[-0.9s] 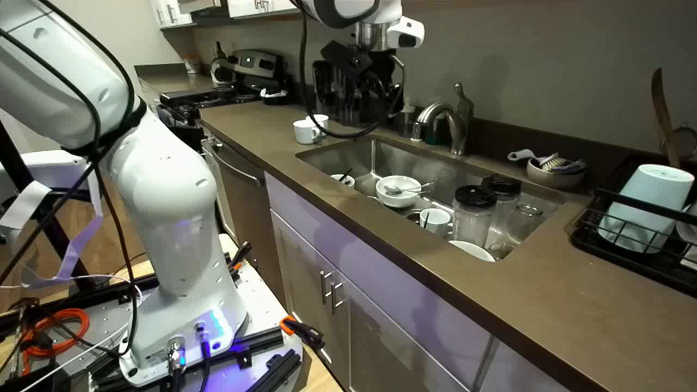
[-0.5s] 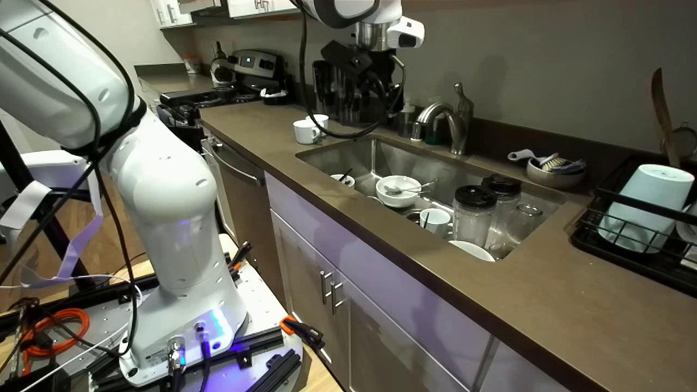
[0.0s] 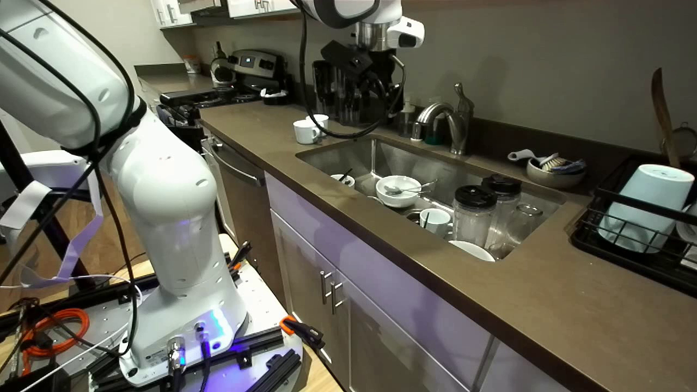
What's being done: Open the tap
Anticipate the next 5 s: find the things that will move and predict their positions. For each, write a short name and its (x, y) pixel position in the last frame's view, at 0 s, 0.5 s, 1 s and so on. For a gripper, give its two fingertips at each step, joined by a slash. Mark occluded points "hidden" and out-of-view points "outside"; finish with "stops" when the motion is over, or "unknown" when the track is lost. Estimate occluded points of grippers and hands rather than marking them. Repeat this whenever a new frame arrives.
gripper: (389, 124)/(367, 109) (394, 107)/(371, 94) (422, 76)/(396, 70) (439, 80)/(420, 77) (439, 85)/(433, 84) (444, 91)/(438, 90) (451, 92)/(450, 92) (453, 95)/(452, 95) (456, 97)/(456, 97) stops

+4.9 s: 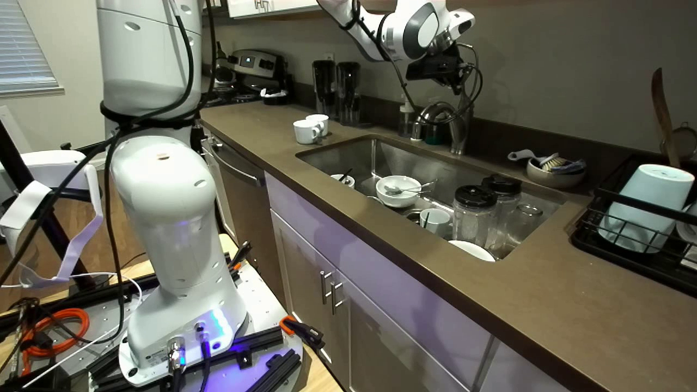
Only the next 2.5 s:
gripper: (459, 93)/(459, 93) (461, 91)/(460, 91) (461, 91)/(461, 91) (466, 89)/(466, 89) (468, 81)/(468, 81) (456, 90)/(456, 90)

